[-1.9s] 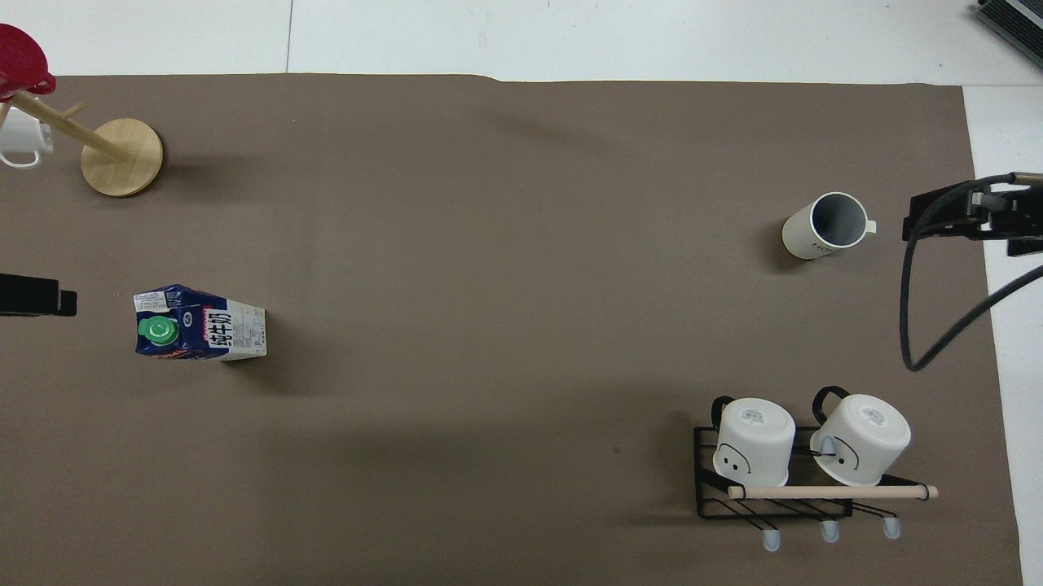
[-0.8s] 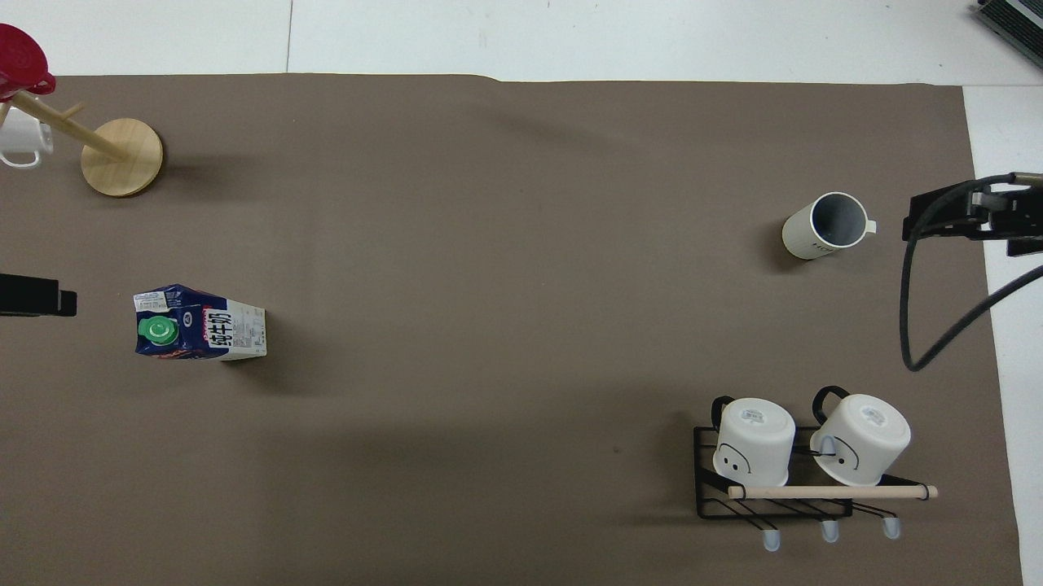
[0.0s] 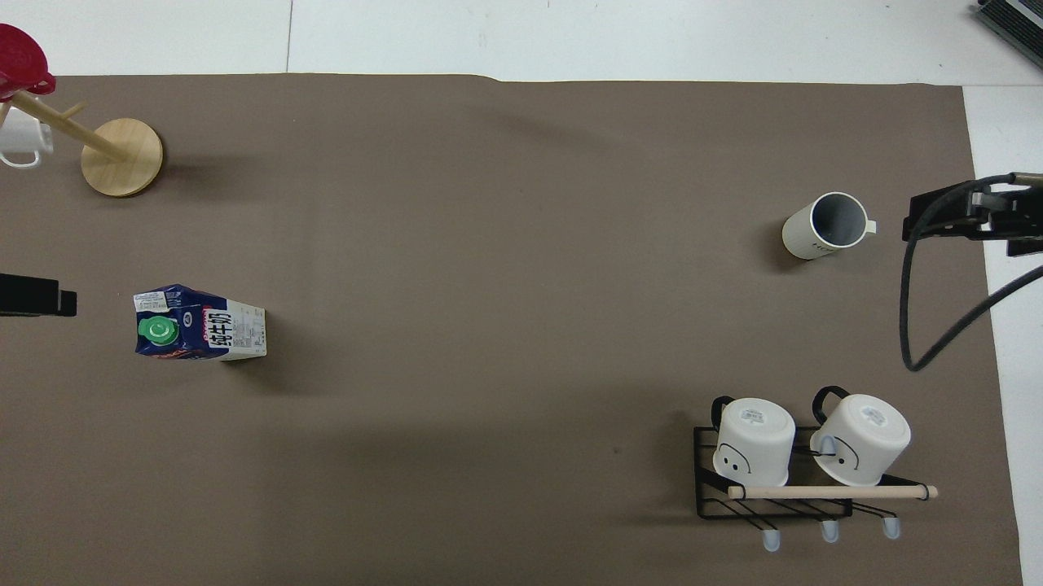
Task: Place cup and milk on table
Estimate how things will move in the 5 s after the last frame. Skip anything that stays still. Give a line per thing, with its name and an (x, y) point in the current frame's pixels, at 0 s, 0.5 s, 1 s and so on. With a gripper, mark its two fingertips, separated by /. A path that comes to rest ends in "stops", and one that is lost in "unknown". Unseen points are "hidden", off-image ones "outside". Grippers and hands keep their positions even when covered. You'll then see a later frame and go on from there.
robot's left gripper: (62, 304)/outside (62, 304)/outside (62, 304)/outside (62, 304)/outside (62, 303)/outside (33, 304)/outside (51, 306)/outside (55, 306)/outside stops
robot's right gripper: (1010, 243)/(911, 229) (1010, 243)/(911, 229) (1010, 241)/(911, 230) (1011, 239)/(911, 230) (1003, 218)/(905, 212) (950, 185)/(861, 180) (865, 183)/(792, 180) (810, 193)/(746, 192) (825, 205)/(764, 207) (828, 220)/(769, 222) (814, 228)/(775, 229)

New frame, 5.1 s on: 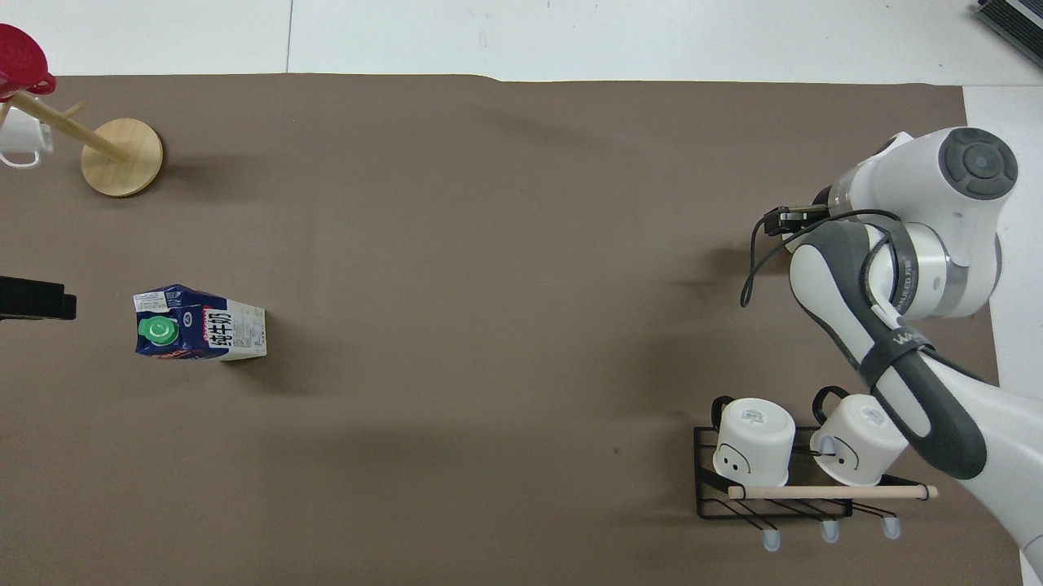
white cup: (828, 226) (818, 226) (789, 222) (694, 234) hidden hidden hidden hidden hidden hidden (505, 301)
blue milk carton: (200, 324) (200, 324) (200, 324) (200, 324) (200, 324) (200, 324) (200, 324) (200, 324) (200, 324) (250, 320) (340, 314)
robot's left gripper: (61, 307)/outside (61, 308)/outside (60, 308)/outside (91, 317)/outside (165, 314)/(84, 318) (191, 314)/(115, 316) (196, 312)/(127, 314) (189, 312)/(140, 314) (187, 312)/(147, 313) (239, 292)/(199, 296) (343, 292)/(306, 297)
robot's right gripper: (806, 229)/(781, 229) (788, 222)/(786, 222) (735, 216)/(732, 216) (626, 240)/(623, 239) (520, 273)/(518, 273) (489, 288)/(486, 287) (483, 291)/(479, 290) (503, 296)/(454, 282) (571, 252)/(507, 226) (766, 239)/(692, 216) (931, 243)/(839, 221)

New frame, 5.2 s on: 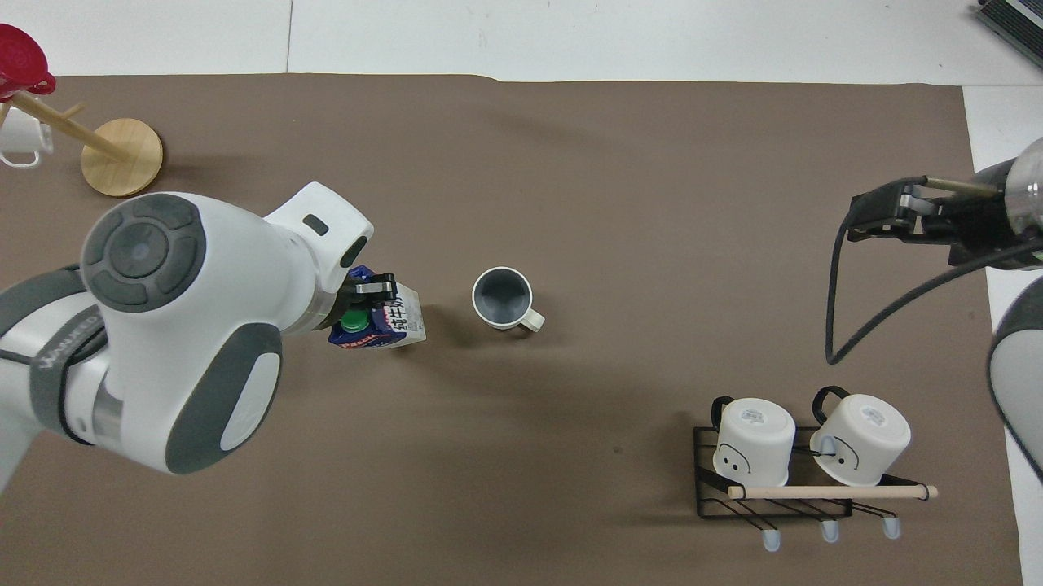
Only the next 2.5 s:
blue milk carton: (376, 311) (410, 305) stops
robot's left gripper: (374, 296)/(338, 301) (419, 286)/(385, 291) (432, 280)/(364, 290) (367, 277)/(283, 287) (174, 309)/(76, 312) (144, 320)/(43, 322)
robot's right gripper: (955, 253)/(859, 232) (981, 270)/(882, 260) (993, 271)/(894, 262) stops

